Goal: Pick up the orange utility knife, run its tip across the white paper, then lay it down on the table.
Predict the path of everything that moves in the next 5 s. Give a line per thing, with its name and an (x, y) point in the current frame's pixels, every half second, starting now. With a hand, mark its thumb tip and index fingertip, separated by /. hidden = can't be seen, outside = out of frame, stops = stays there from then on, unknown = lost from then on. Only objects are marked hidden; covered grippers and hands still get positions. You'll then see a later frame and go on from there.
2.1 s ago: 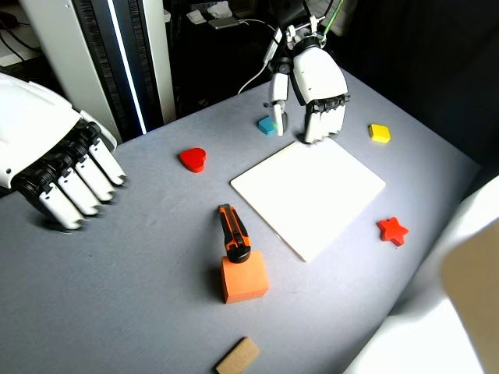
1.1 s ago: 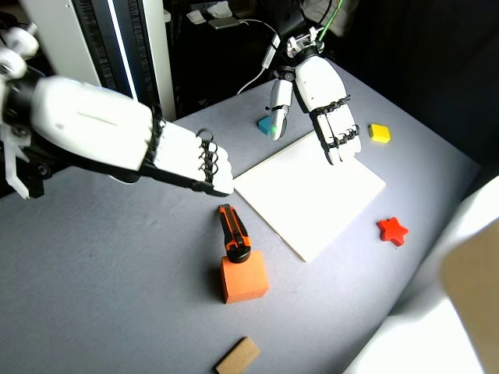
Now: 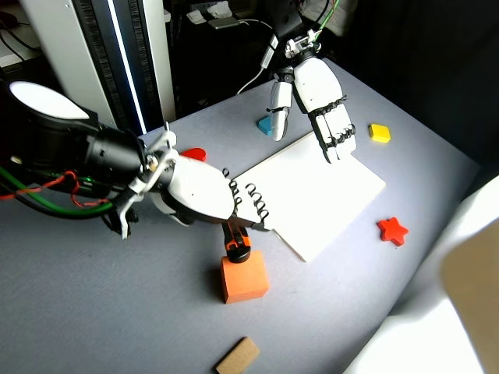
orange and black utility knife: (235, 233) (235, 233) (235, 233) (235, 233) (244, 228) (237, 216) (241, 199) (260, 192) (283, 180) (311, 173) (317, 170)
orange cube: (244, 277) (244, 277) (244, 277) (244, 277) (244, 280) (227, 273) stops
left robot hand: (201, 216)/(261, 202) (212, 227)/(272, 216) (218, 233)/(278, 219) (223, 237)/(281, 221) (239, 235)/(267, 222) (226, 234)/(255, 210) (230, 220)/(262, 195) (251, 224)/(273, 195) (279, 209)/(295, 184) (314, 199)/(323, 176) (322, 195)/(330, 172)
right robot hand: (278, 140)/(332, 162) (273, 141)/(329, 164) (272, 142)/(327, 164) (273, 143)/(327, 164) (273, 142)/(327, 165) (273, 143)/(327, 165) (280, 144)/(334, 165) (312, 151)/(367, 166) (325, 156)/(382, 167) (324, 153)/(381, 168) (329, 153)/(387, 169)

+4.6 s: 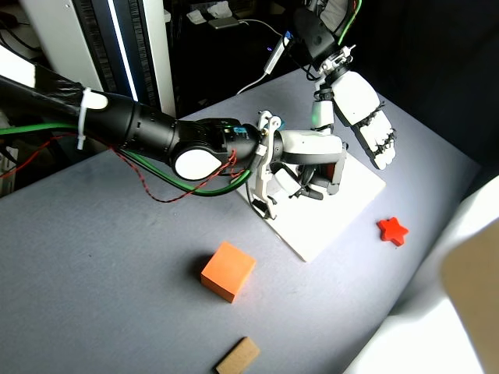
orange and black utility knife: (317, 172) (317, 170) (313, 171) (307, 175) (309, 194) (312, 192) (281, 193) (251, 193) (234, 202) (226, 213) (223, 213)
left robot hand: (321, 197)/(329, 175) (323, 195)/(330, 171) (319, 198)/(326, 173) (315, 201)/(320, 176) (317, 221)/(322, 196) (319, 220)/(325, 194) (286, 217)/(296, 192) (253, 215)/(267, 190) (229, 215)/(251, 198) (214, 212)/(249, 207) (199, 196)/(254, 196)
right robot hand: (324, 152)/(380, 168) (331, 153)/(388, 169) (329, 156)/(386, 171) (329, 157)/(386, 170) (329, 157)/(384, 170) (328, 157)/(384, 171) (305, 157)/(361, 176) (281, 157)/(338, 182) (270, 158)/(327, 185) (269, 158)/(325, 185) (270, 158)/(323, 183)

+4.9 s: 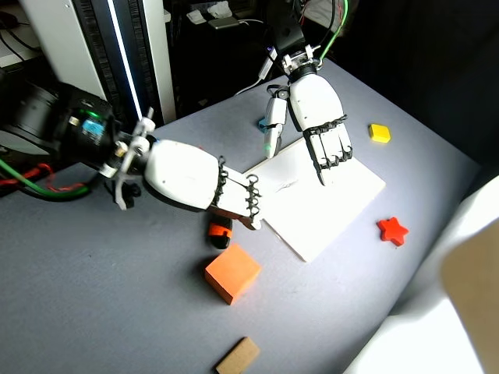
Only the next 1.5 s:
left robot hand: (204, 198)/(262, 197) (158, 182)/(189, 184) (136, 169)/(150, 179) (125, 162)/(130, 176)
right robot hand: (270, 158)/(325, 185) (275, 157)/(306, 166) (273, 153)/(291, 157) (271, 150)/(284, 152)

